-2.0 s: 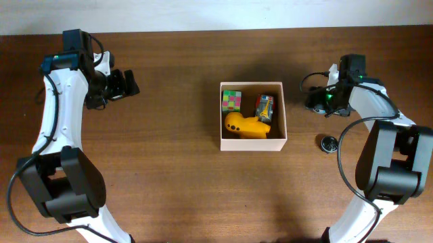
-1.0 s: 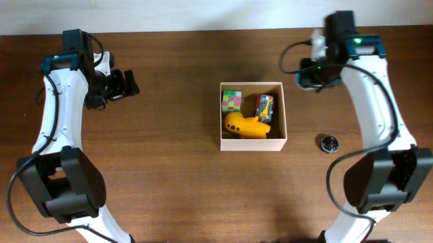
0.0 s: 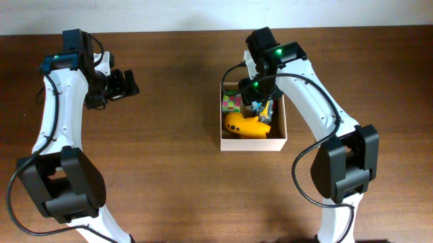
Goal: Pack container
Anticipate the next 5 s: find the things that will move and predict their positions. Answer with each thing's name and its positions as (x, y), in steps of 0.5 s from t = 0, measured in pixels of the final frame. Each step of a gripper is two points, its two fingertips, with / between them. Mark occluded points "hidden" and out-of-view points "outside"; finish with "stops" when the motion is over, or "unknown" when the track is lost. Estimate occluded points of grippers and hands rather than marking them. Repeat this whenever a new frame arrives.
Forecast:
blue ball toy: (252, 103) (250, 103) (249, 103) (249, 104) (249, 105) (245, 106) (242, 107) (239, 108) stops
open cardboard box: (253, 116) (253, 116) (253, 116) (253, 116) (253, 116) (250, 117) (246, 117) stops
yellow animal toy: (247, 126) (247, 126) (247, 126) (247, 126) (247, 126) (244, 126) (241, 127) stops
colourful puzzle cube: (231, 101) (231, 101) (231, 101) (231, 101) (231, 101) (228, 102) (224, 103) (220, 103) stops
grey and red toy truck: (266, 109) (266, 109) (266, 109) (266, 110) (266, 110) (263, 110) (260, 110) (257, 109) stops
robot's right gripper: (244, 100)/(262, 96) (264, 93)/(287, 90) (329, 86)/(354, 95) (275, 76)/(283, 76) (256, 100)/(256, 100) (250, 100)/(250, 100) (244, 101)/(244, 101) (243, 106)/(243, 106) (268, 66)/(277, 65) (338, 92)/(360, 100) (321, 125)/(346, 138)

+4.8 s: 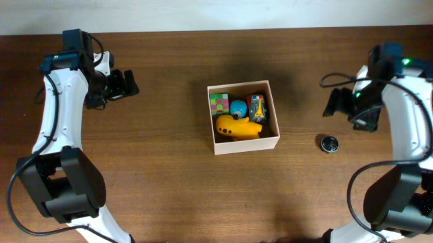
small black round object: (329, 144) (329, 144) (329, 144) hidden hidden hidden hidden (231, 113) stops
robot's right gripper: (324, 116)/(350, 127) (316, 133)/(340, 146) (316, 140)/(332, 149) (318, 144)/(331, 151) (313, 92)/(329, 98) (244, 102)/(260, 101) (224, 120)/(247, 115) (282, 87)/(315, 90) (327, 93)/(359, 104) (336, 102)/(379, 105) (363, 128)/(420, 127)

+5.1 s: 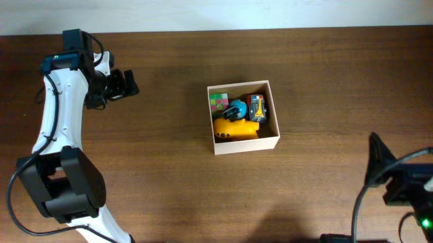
robot's left gripper: (109, 103)/(138, 92) (109, 102)/(138, 92) (109, 102)/(138, 92) (109, 102)/(138, 93) (109, 102)/(138, 92) (109, 102)/(138, 93) (100, 63)/(135, 62) (77, 81)/(124, 94) (94, 135)/(135, 137) (108, 159)/(144, 157) (108, 159)/(144, 157)
robot's right gripper: (371, 132)/(432, 132) (353, 145)/(407, 145) (311, 161)/(348, 157) (304, 166)/(339, 165) stops

